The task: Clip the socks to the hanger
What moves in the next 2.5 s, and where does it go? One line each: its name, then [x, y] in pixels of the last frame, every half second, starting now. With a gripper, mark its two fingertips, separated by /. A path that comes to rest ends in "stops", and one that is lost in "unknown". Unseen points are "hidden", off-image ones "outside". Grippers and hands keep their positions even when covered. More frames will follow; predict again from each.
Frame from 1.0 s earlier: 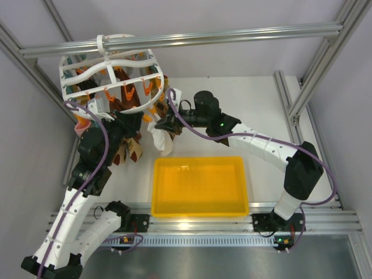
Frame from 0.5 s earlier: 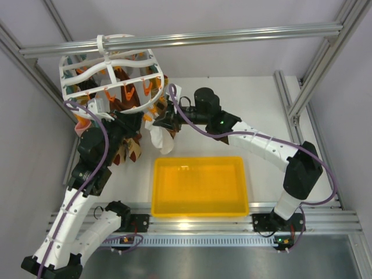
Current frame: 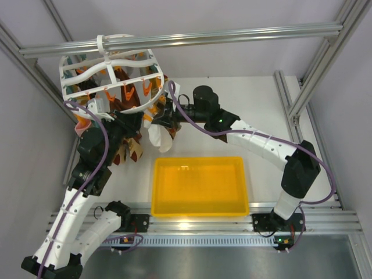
white sock: [159, 135] [158, 134] [164, 127] [177, 115] [172, 113] [176, 113]
robot's left gripper: [139, 113]/[141, 112] [133, 116]/[144, 113] [139, 132]/[156, 135] [143, 146]/[160, 154] [121, 145]/[142, 156] [96, 153]/[122, 160]
robot's right gripper: [151, 121]/[151, 120] [150, 120]/[150, 119] [159, 110]/[159, 110] [183, 109]/[186, 104] [214, 130]/[228, 112] [239, 145]/[256, 126]

